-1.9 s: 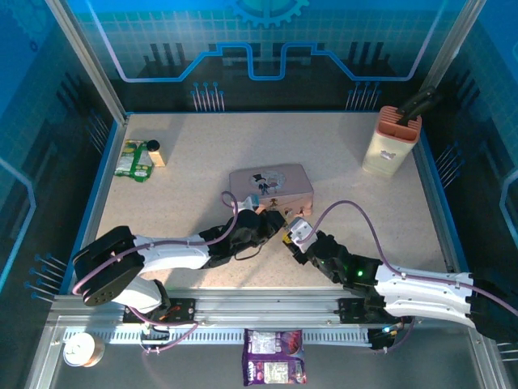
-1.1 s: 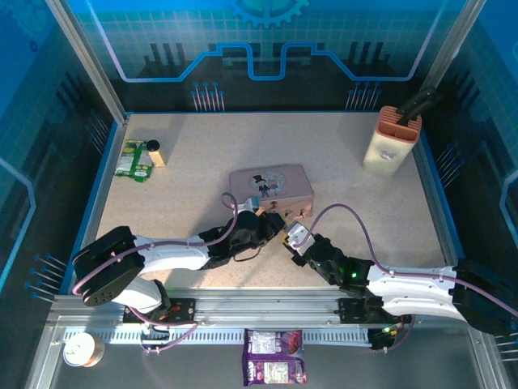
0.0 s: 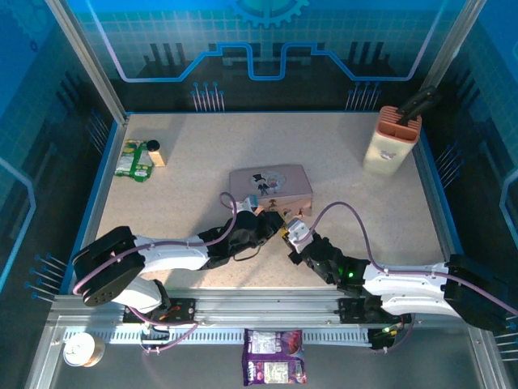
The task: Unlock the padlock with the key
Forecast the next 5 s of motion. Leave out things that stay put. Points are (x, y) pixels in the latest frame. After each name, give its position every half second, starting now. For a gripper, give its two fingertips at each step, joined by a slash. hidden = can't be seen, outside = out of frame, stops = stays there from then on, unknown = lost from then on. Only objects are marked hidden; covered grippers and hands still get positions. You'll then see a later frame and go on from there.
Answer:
pink tin box: (270, 193) (271, 192) (271, 191) (270, 192) (270, 192) (270, 192) (270, 190) (272, 188) (275, 186) (278, 182) (278, 180)
brass padlock: (280, 222) (281, 221) (281, 222) (282, 225) (282, 227) (280, 229) (275, 226) (277, 224) (282, 220) (289, 216) (291, 214)
robot's left gripper: (282, 219)/(283, 217) (283, 218)/(285, 217) (283, 221)/(284, 219) (276, 226)/(280, 222) (256, 221)/(267, 211) (222, 195)/(246, 190) (226, 204)/(248, 199) (232, 205)/(251, 200) (242, 208)/(260, 203) (252, 216)/(270, 212) (251, 220)/(270, 216)
robot's right gripper: (285, 229)/(286, 228) (287, 228)/(287, 228) (286, 231)/(287, 231) (289, 235)/(289, 235) (290, 238)/(290, 238) (287, 240)/(288, 240) (281, 238)/(282, 239) (280, 238)/(280, 238) (283, 235)/(283, 235) (287, 230)/(287, 230) (288, 225)/(288, 225)

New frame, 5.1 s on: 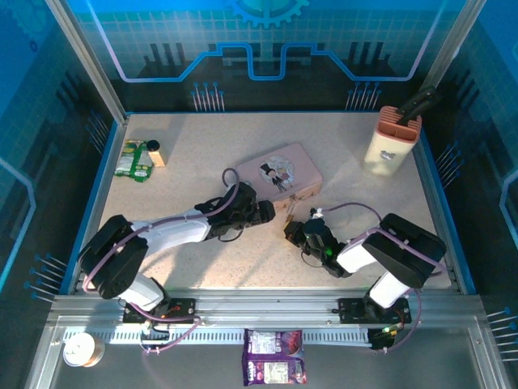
brass padlock: (291, 213) (290, 210) (290, 208) (290, 205) (294, 202) (297, 198) (303, 194) (316, 192) (325, 198) (331, 207) (330, 214)
robot's left gripper: (250, 217)/(270, 211) (241, 207)/(261, 200) (244, 204)/(263, 197) (247, 202)/(265, 195) (248, 202)/(265, 195) (248, 202)/(266, 195) (248, 202)/(266, 194) (243, 205)/(264, 197) (224, 207)/(246, 202) (206, 208)/(230, 203) (194, 205)/(219, 199)
robot's right gripper: (287, 225)/(288, 225) (286, 222)/(286, 222) (288, 218)/(288, 218) (284, 212)/(285, 212) (289, 207)/(289, 208) (294, 204)/(294, 204) (300, 199)/(300, 199) (311, 201)/(311, 201) (322, 210)/(322, 210) (332, 222)/(333, 223) (330, 227)/(331, 227)

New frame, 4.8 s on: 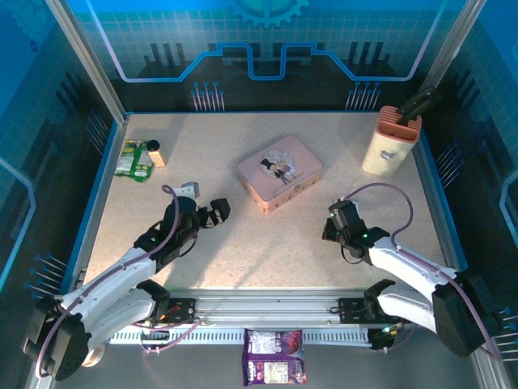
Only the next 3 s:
brass padlock: (333, 211) (324, 220) stops
robot's left gripper: (200, 207)/(224, 202) (188, 205)/(212, 198) (180, 207)/(205, 199) (153, 197)/(182, 187) (147, 196)/(177, 190) (157, 186)/(186, 184) (162, 179)/(189, 177)
robot's right gripper: (333, 225)/(333, 225) (329, 228)/(332, 228) (320, 222)/(337, 223) (323, 206)/(348, 206) (335, 193)/(366, 189) (342, 188)/(371, 185) (337, 185)/(364, 183)

